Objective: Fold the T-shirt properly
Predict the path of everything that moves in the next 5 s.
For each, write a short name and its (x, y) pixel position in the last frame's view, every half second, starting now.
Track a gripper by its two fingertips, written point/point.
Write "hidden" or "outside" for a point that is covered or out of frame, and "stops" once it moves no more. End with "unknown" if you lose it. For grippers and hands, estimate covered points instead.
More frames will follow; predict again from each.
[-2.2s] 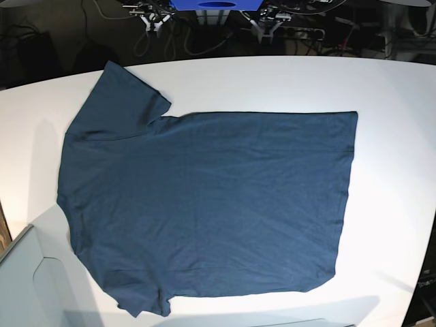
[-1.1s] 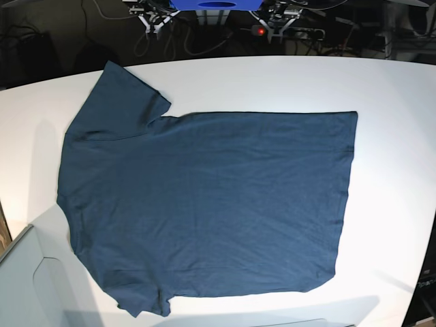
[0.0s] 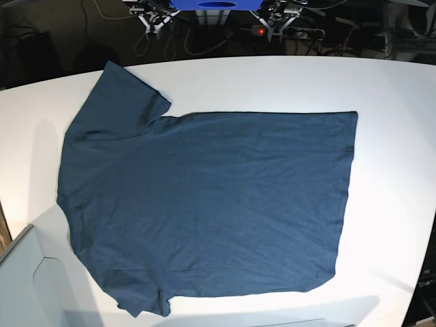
robot's left gripper: (272, 16)/(272, 16) (272, 14)/(272, 14) (272, 14)/(272, 14) (275, 16)/(275, 16) (281, 16)/(281, 16) (284, 18)/(284, 18) (301, 28)/(301, 28) (320, 59)/(320, 59) (337, 88)/(325, 87) (355, 107)/(342, 107) (372, 109)/(360, 113)
robot's right gripper: (159, 17)/(158, 17) (159, 17)/(158, 17) (159, 17)/(158, 17) (158, 18)/(158, 18) (155, 26)/(155, 26) (149, 28)/(148, 29) (136, 35)/(135, 35) (131, 51)/(130, 51) (164, 63)/(144, 68) (159, 72)/(138, 77) (158, 71)/(137, 77)

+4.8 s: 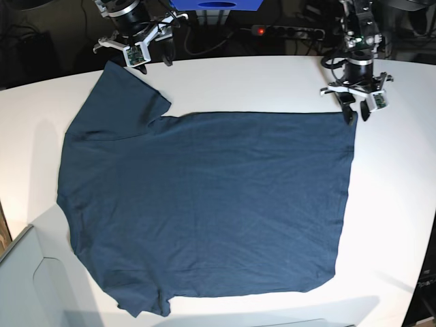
dark blue T-shirt: (196, 198) (196, 198) (196, 198) (196, 198) (196, 198) (196, 198) (196, 198) (196, 198) (197, 197) (200, 193) (202, 188)
robot's left gripper: (369, 115)/(356, 118) (372, 114)/(360, 118) (370, 113)/(359, 118) (356, 118)/(355, 118) (356, 117)/(355, 117) (356, 117)/(355, 117) (356, 116)/(356, 116) (356, 115)/(355, 116) (356, 115)/(356, 115) (357, 114)/(356, 114) (364, 105)/(364, 105)
robot's right gripper: (159, 72)/(138, 77) (157, 72)/(137, 78) (157, 70)/(137, 76) (141, 75)/(120, 80) (109, 94)/(80, 98) (107, 90)/(82, 92) (108, 95)/(87, 96) (105, 92)/(103, 92) (97, 101)/(96, 102) (99, 97)/(98, 98) (90, 90)/(89, 90)

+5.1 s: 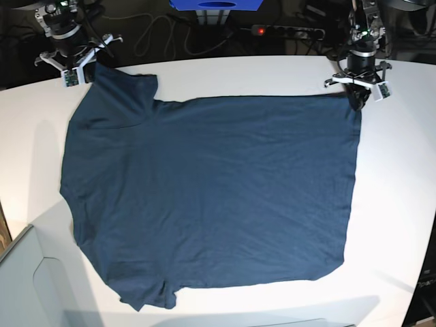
dark blue T-shirt: (203, 187) (205, 182) (205, 181) (205, 181) (204, 175) (203, 169) (203, 171) (204, 177) (205, 196) (209, 202) (208, 205)
robot's left gripper: (364, 104)/(364, 104) (363, 91)/(363, 91) (364, 95)/(363, 95) (364, 95)/(363, 95) (364, 94)/(363, 94) (362, 77)/(361, 77) (362, 80)/(362, 80) (366, 110)/(366, 110) (365, 138)/(365, 138) (370, 152)/(369, 152) (367, 167)/(366, 167)
robot's right gripper: (82, 86)/(81, 86) (91, 77)/(90, 77) (103, 82)/(82, 88) (100, 80)/(98, 80) (87, 76)/(86, 76) (84, 69)/(83, 70) (84, 72)/(83, 73) (81, 117)/(80, 117) (69, 163)/(68, 164) (89, 196)/(88, 196) (87, 206)/(86, 206)

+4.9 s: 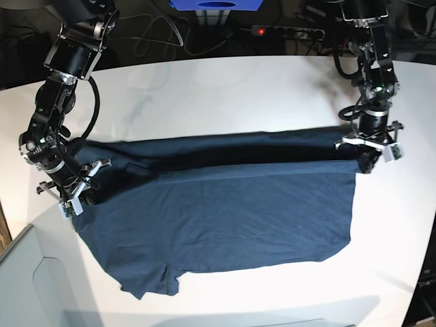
dark blue T-shirt: (208, 205) (209, 205) (210, 206) (210, 206) (208, 205) (208, 205) (208, 205) (207, 205) (204, 203) (199, 210) (195, 219)
robot's left gripper: (373, 170)/(373, 170) (368, 165)/(367, 166) (368, 168)/(368, 169) (369, 171)/(368, 172) (381, 168)/(362, 175) (369, 144)/(351, 152) (368, 137)/(349, 144) (359, 140)/(358, 140) (359, 140)/(358, 140) (366, 164)/(365, 165) (374, 179)/(373, 180)
robot's right gripper: (87, 206)/(86, 206) (87, 215)/(86, 215) (101, 223)/(100, 224) (103, 222)/(99, 223) (102, 213)/(79, 221) (93, 186)/(70, 194) (71, 177)/(49, 181) (73, 167)/(52, 169) (64, 166)/(62, 166) (42, 195)/(41, 195) (39, 212)/(37, 212)

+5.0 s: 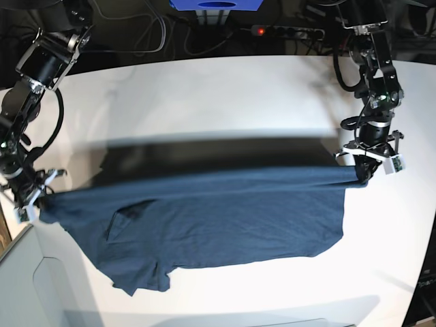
dark blue T-shirt: (195, 219) (198, 215) (198, 221) (196, 192) (196, 172) (193, 154) (195, 146) stops
robot's left gripper: (374, 179)/(373, 180) (373, 172)/(372, 172) (370, 163)/(369, 164) (360, 134)/(359, 135) (358, 111)/(357, 111) (355, 87)/(354, 87) (359, 79)/(358, 79) (359, 77)/(358, 77) (361, 75)/(352, 78) (374, 86)/(358, 90) (399, 122)/(383, 129)
robot's right gripper: (39, 212)/(37, 212) (40, 219)/(38, 219) (37, 215)/(35, 215) (46, 159)/(44, 159) (48, 128)/(47, 129) (42, 109)/(41, 109) (46, 100)/(44, 100) (46, 100)/(44, 100) (51, 99)/(38, 102) (42, 111)/(23, 115) (38, 143)/(18, 146)

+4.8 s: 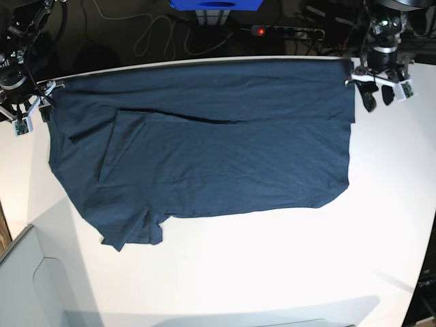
dark blue T-shirt: (196, 144) (196, 144) (196, 144) (196, 144) (196, 144) (196, 144) (196, 144) (197, 148) (195, 138) (191, 130) (189, 126)
robot's left gripper: (393, 101)/(377, 107) (401, 170)/(387, 178) (362, 200)/(348, 207) (359, 191)/(345, 197) (344, 195)/(343, 195) (345, 193)/(344, 194) (344, 193)/(343, 193) (346, 203)/(345, 204) (355, 188)/(354, 189) (344, 164)/(343, 165) (350, 163)/(332, 167)
robot's right gripper: (39, 126)/(19, 129) (47, 154)/(27, 157) (48, 152)/(28, 156) (48, 154)/(28, 158) (76, 212)/(58, 216) (84, 236)/(67, 236) (91, 219)/(75, 219) (81, 221)/(80, 221) (58, 203)/(57, 203) (56, 171)/(55, 172) (63, 177)/(43, 178)

